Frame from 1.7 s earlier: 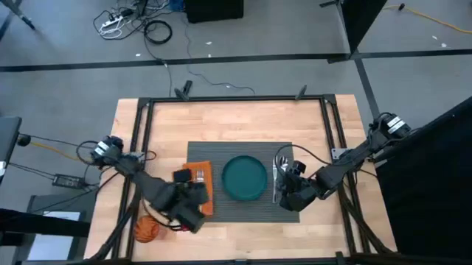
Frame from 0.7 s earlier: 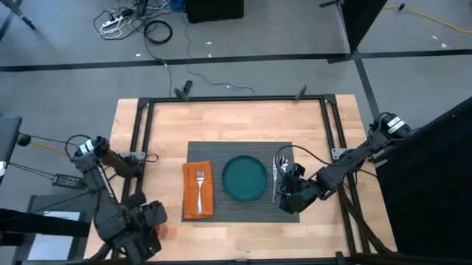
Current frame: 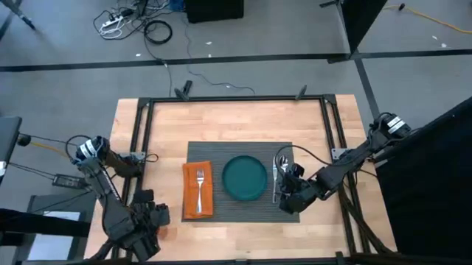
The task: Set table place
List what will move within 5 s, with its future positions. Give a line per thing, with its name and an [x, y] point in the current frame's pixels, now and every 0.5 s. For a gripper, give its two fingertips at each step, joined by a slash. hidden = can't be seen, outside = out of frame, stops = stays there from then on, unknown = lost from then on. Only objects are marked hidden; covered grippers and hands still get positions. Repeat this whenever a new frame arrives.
orange plastic cup: [148, 228] [169, 216] [192, 187] [208, 143] [210, 124] stops
left gripper: [156, 225]/[149, 219] [173, 212]/[169, 207] [193, 183]/[192, 179] [209, 139]/[209, 135] [209, 119]/[208, 114] [207, 117]/[206, 113] [205, 117]/[204, 111] [206, 115]/[202, 104] [206, 115]/[201, 99] [202, 123]/[199, 107] [198, 131]/[196, 115]
right gripper: [282, 184]/[277, 194] [282, 185]/[277, 195] [283, 186]/[278, 196] [284, 187]/[279, 198] [285, 187]/[280, 198] [285, 187]/[280, 198] [285, 187]/[280, 198] [285, 187]/[280, 198] [283, 186]/[278, 197] [276, 178]/[273, 190] [270, 171]/[268, 183]

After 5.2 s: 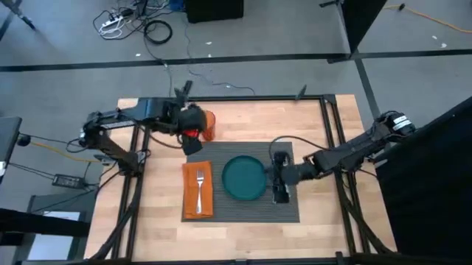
orange plastic cup: [206, 125] [207, 125] [208, 125] [209, 125] [216, 122] [236, 123] [274, 128] [284, 127] [287, 125] stops
left gripper: [196, 135]/[195, 118] [194, 143]/[193, 128] [191, 150]/[191, 138] [189, 158]/[189, 149] [189, 158]/[189, 149] [189, 158]/[189, 149] [189, 158]/[189, 149] [189, 158]/[189, 149] [190, 157]/[190, 149] [192, 156]/[192, 150] [197, 155]/[197, 152]
right gripper: [267, 169]/[266, 180] [250, 151]/[249, 163] [232, 134]/[231, 146] [215, 117]/[213, 128] [222, 116]/[222, 123] [240, 116]/[241, 121] [275, 121]/[276, 125] [284, 119]/[284, 125] [287, 115]/[286, 123] [288, 112]/[287, 122] [284, 117]/[281, 128]

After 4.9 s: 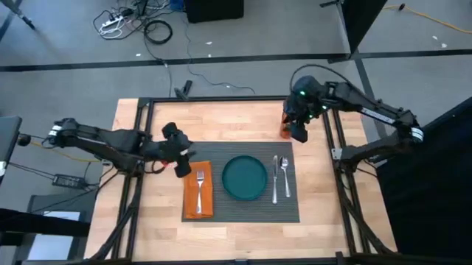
left gripper: [196, 154]/[196, 152] [202, 159]/[202, 155] [196, 159]/[196, 156] [192, 156]/[192, 155] [189, 154]/[189, 152] [186, 154]/[186, 153] stops
right gripper: [286, 111]/[283, 123] [272, 144]/[273, 149] [272, 157]/[273, 159] [279, 157]/[279, 159] [283, 157]/[283, 160] stops

